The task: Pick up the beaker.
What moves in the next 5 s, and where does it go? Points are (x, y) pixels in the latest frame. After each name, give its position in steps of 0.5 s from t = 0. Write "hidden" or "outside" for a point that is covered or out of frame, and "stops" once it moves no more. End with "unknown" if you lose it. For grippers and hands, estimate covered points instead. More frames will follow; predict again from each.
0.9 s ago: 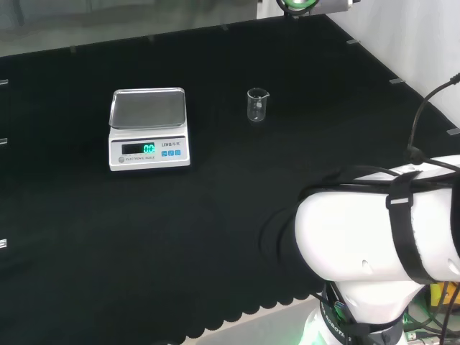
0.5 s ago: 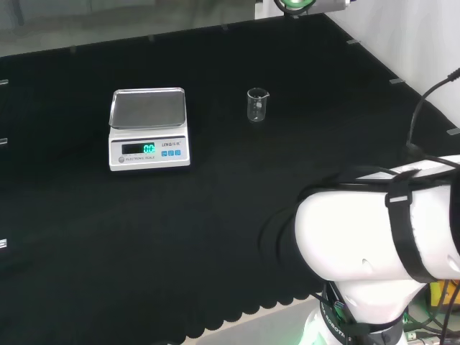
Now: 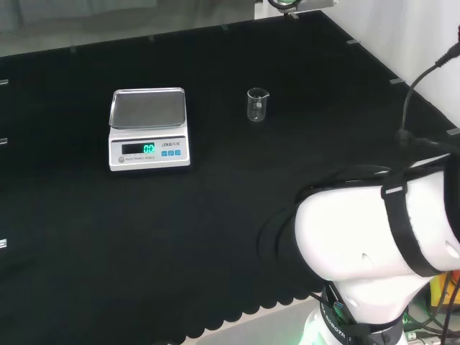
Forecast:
robot's hand: outside outside outside outside (220, 17) (221, 28) (227, 46) (232, 55) (237, 62) (246, 74) (243, 83)

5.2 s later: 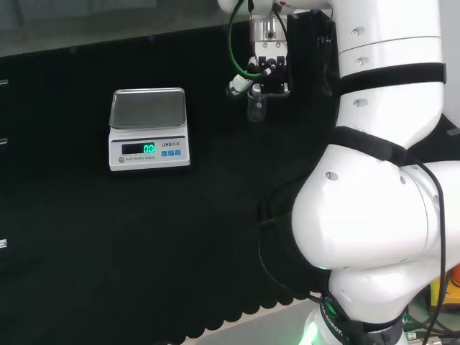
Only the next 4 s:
small clear glass beaker: (257, 105) (257, 105) (257, 105) (257, 105) (257, 105) (258, 105) (256, 103) (250, 94) (244, 84)
robot's hand: (243, 85) (249, 92) (251, 95) (256, 98) (256, 101) (259, 104) (256, 100) (247, 94) (234, 75)

